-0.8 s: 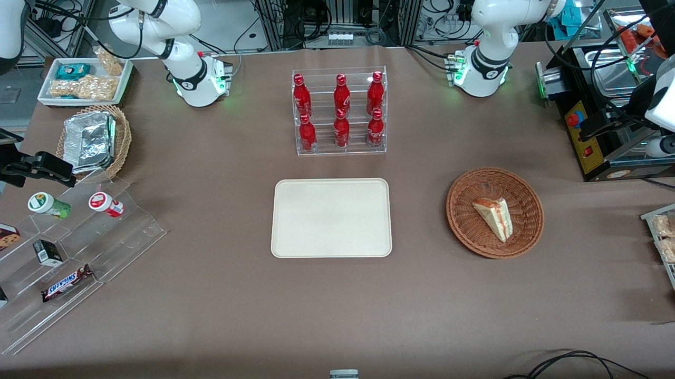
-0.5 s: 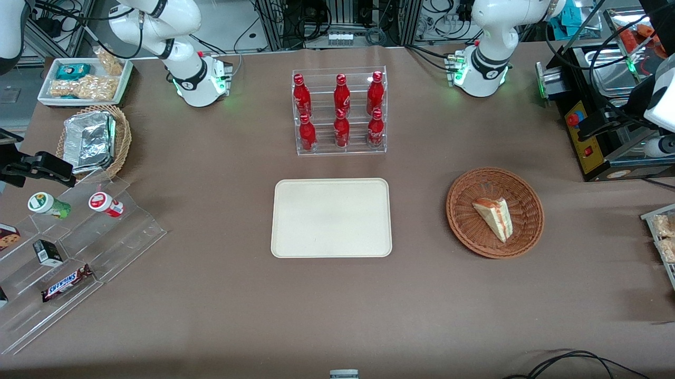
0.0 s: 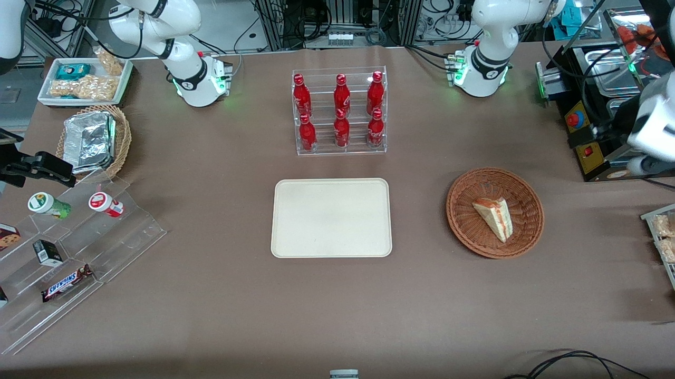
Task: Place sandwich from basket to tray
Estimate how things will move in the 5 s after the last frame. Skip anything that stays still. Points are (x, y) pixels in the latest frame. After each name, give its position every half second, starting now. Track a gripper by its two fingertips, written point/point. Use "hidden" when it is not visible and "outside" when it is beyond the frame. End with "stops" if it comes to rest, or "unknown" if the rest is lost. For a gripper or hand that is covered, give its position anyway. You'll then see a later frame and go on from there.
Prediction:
wedge sandwich: (495, 218) (495, 218) (495, 218) (495, 218) (495, 218) (496, 220) (496, 220) (473, 208) (411, 208) (349, 213) (337, 215)
gripper: (572, 143)/(614, 132) (541, 179)/(572, 165) (515, 201)/(537, 182) (498, 205)/(517, 186) (490, 211)/(509, 193) (485, 216)/(503, 199) (489, 213)/(496, 207) (477, 198)/(482, 196) (407, 185)/(411, 185) (345, 195)/(350, 194) (333, 201)/(339, 199)

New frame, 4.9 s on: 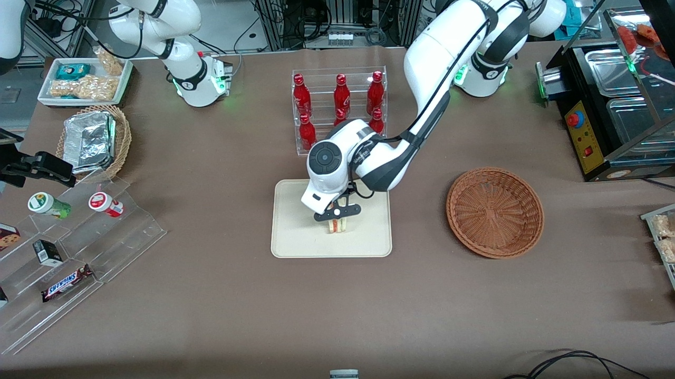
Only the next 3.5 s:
gripper: (333, 199)/(338, 198) (325, 207)/(346, 201) (345, 213)/(375, 202) (430, 177)/(466, 170) (528, 146)/(565, 136) (546, 138)/(584, 125) (564, 140)/(602, 125) (572, 136)/(613, 126)

